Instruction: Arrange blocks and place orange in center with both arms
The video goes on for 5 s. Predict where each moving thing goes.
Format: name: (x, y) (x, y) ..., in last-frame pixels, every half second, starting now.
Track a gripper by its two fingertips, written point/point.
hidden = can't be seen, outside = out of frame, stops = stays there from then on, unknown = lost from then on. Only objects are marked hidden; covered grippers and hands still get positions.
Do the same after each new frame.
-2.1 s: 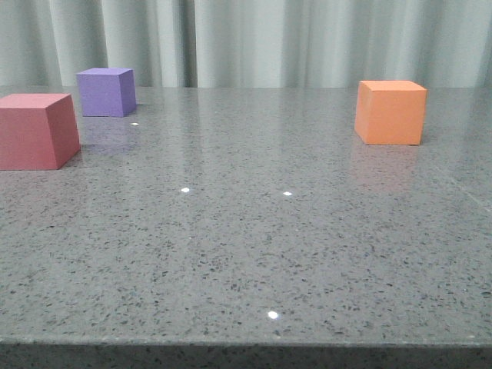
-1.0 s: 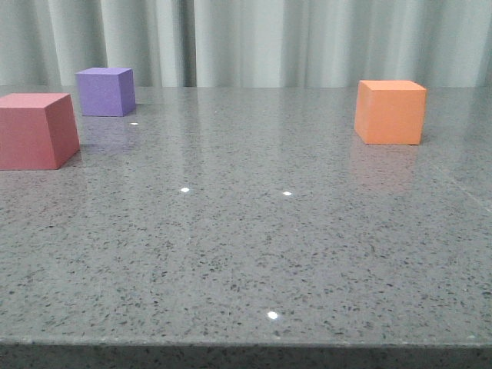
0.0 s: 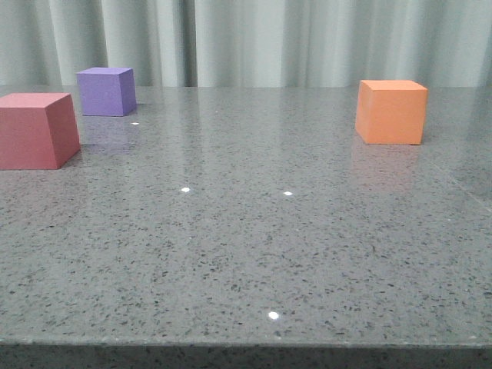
orange block: (391, 112) (390, 112) (389, 112) (377, 105) (324, 71) (209, 88) (212, 110) stops
robot's right gripper: outside (399, 23)/(456, 35) (367, 88)/(419, 97) (370, 99)/(411, 105) (306, 57)/(347, 66) (192, 74)/(233, 81) (189, 99)/(240, 105) (214, 28)/(267, 35) (371, 0)/(429, 6) outside outside

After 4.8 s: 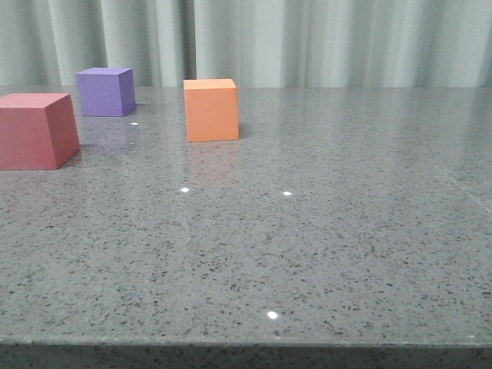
robot's left gripper: outside outside outside outside outside outside outside outside (191, 25)/(246, 16) (187, 50)/(241, 44) (183, 65)/(237, 59)

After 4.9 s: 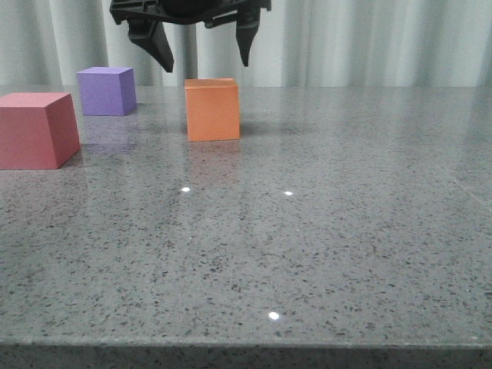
orange block: (212, 110) (212, 110) (213, 108) (175, 48) (65, 11) (71, 54) (76, 97) (77, 107) stops
robot's left gripper: (185, 56)/(239, 49) (186, 82)/(239, 75) (204, 101)/(241, 98) (169, 38)/(206, 41) outside (59, 46)/(94, 44) (70, 86)/(103, 85) (69, 102)/(107, 100) (46, 32)/(102, 27) outside outside

